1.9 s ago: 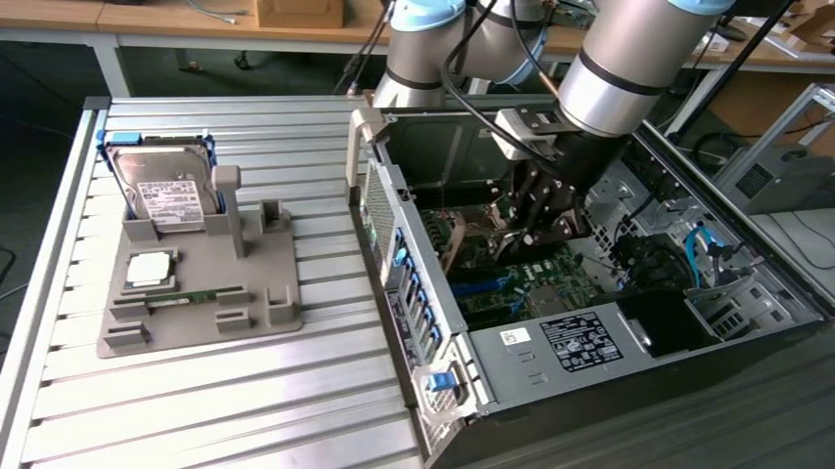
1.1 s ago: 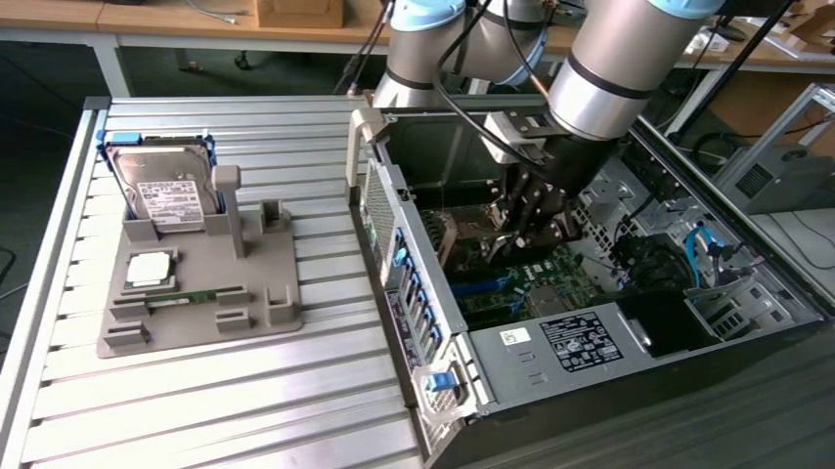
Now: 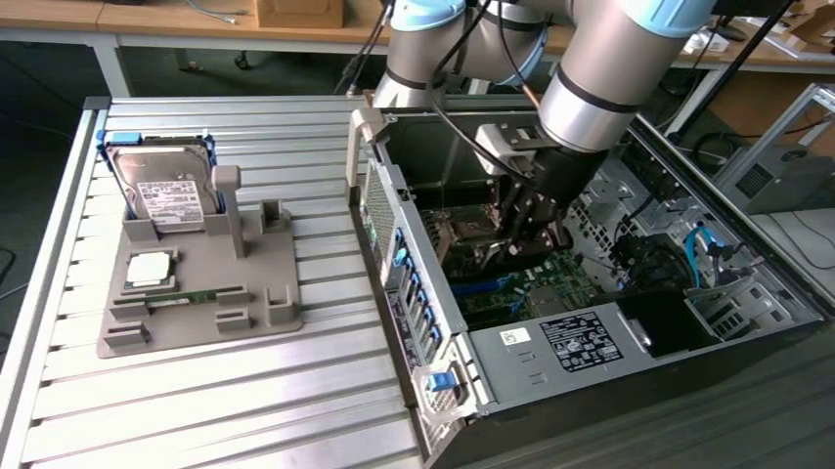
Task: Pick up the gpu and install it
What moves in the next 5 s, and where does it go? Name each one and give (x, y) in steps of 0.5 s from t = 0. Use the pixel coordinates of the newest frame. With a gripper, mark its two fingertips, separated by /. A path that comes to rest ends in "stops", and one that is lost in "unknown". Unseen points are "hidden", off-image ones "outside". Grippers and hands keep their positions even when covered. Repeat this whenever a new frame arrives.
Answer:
graphics card with metal bracket: (484, 253) (483, 254) (483, 257) (483, 259) (483, 260) (483, 262) (483, 264) stops
gripper: (498, 246)/(504, 257) (496, 249)/(502, 260) (493, 250)/(499, 261) (490, 252)/(496, 263) (489, 253)/(495, 264) (489, 253)/(494, 264) (485, 255)/(491, 266) stops

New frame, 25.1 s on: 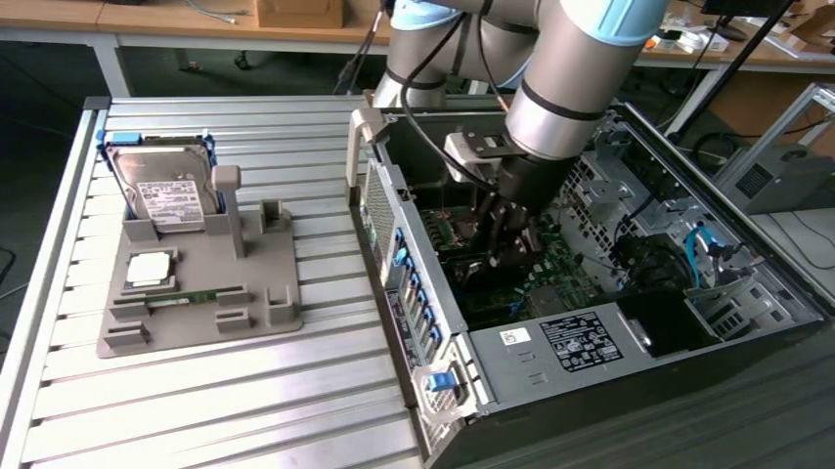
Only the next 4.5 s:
gripper: (476, 251)/(486, 271) (478, 244)/(488, 264) (481, 236)/(491, 256) (484, 240)/(489, 249) (498, 243)/(499, 244) (515, 242)/(515, 243) (530, 241)/(530, 242) stops

